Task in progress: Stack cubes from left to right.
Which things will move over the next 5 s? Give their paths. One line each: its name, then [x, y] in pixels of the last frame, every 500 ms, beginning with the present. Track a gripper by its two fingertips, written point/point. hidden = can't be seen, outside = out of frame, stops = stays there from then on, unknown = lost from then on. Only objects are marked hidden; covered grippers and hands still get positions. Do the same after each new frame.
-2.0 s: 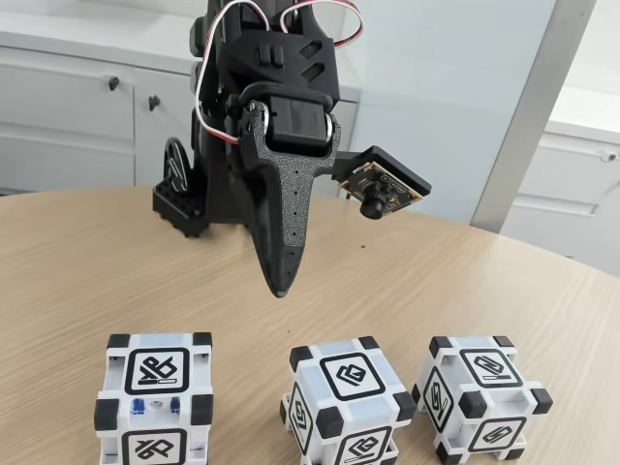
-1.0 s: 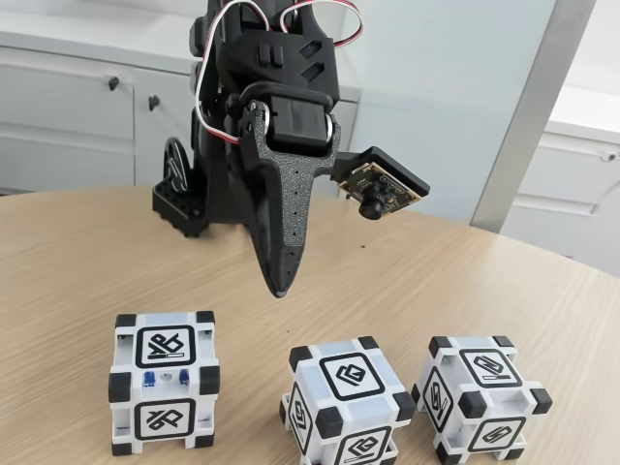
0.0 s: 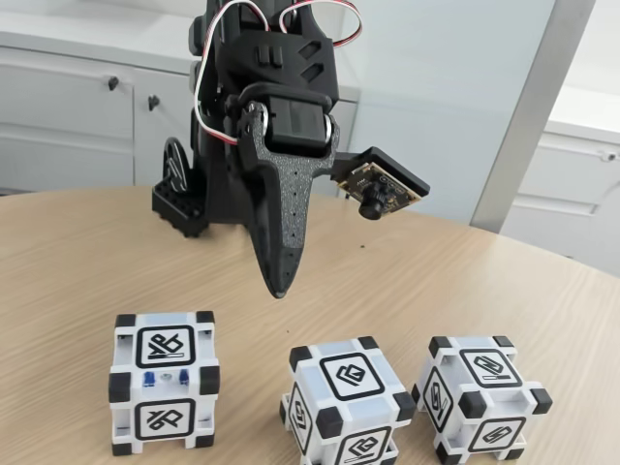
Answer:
black robot gripper: [276, 294]/[279, 297] [346, 241]/[360, 245] [416, 189]/[440, 192] [456, 227]/[533, 268] [521, 256]/[618, 293] [458, 328]/[530, 419] [445, 346]/[499, 438] [440, 342]/[502, 439] [436, 339]/[505, 439] [432, 335]/[509, 440] [435, 326]/[512, 435]

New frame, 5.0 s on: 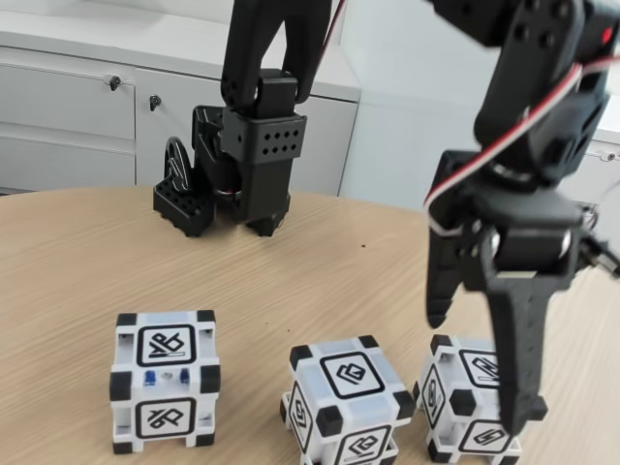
white cube with S-shaped symbol: [477, 401] [477, 401] [487, 353] [497, 304] [456, 273] [340, 268] [224, 263] [190, 271] [178, 282] [165, 293] [155, 307]
black robot gripper: [435, 326]/[512, 435] [428, 345]/[498, 457] [440, 305]/[507, 397] [452, 266]/[517, 337] [419, 242]/[469, 299] [319, 242]/[336, 296] [219, 242]/[203, 292] [190, 250]/[166, 301] [179, 260]/[154, 314] [169, 269]/[141, 326] [165, 271]/[139, 348]

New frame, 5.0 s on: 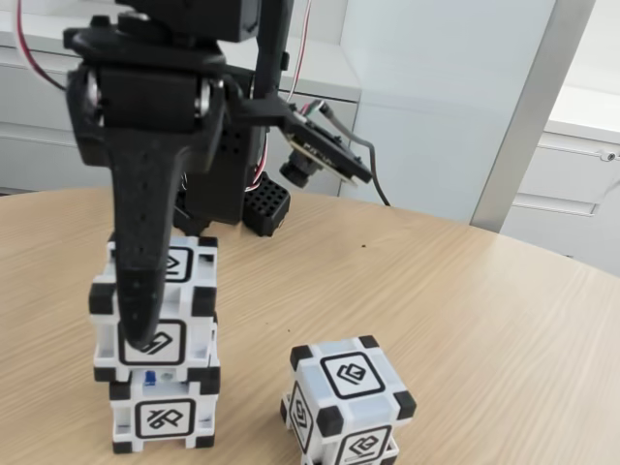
white cube with heart-like symbol: [347, 406] [347, 406] [347, 406] [347, 406] [347, 406] [348, 409] [351, 347] [355, 243] [360, 139] [303, 138] [230, 163]
black robot gripper: [165, 271]/[139, 348] [248, 240]/[294, 276] [330, 208]/[449, 204] [322, 287]/[419, 376] [312, 332]/[397, 458] [313, 365]/[388, 463] [317, 321]/[381, 390] [322, 226]/[375, 265] [326, 130]/[369, 139] [283, 131]/[303, 141] [227, 156]/[221, 174]

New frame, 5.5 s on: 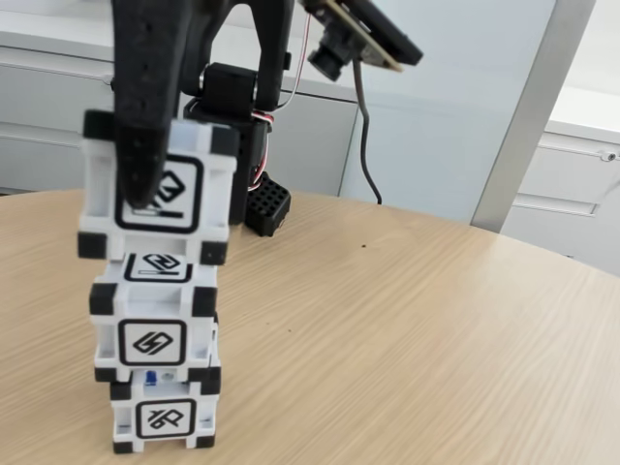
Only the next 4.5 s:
white cube with heart-like symbol: [158, 188] [159, 202] [159, 215] [160, 229] stops
black robot gripper: [170, 180]/[139, 207] [172, 184]/[144, 217] [174, 188]/[149, 226] [176, 192]/[154, 235] [181, 21]/[158, 0] [303, 34]/[334, 0] outside outside outside [269, 296]/[273, 300]

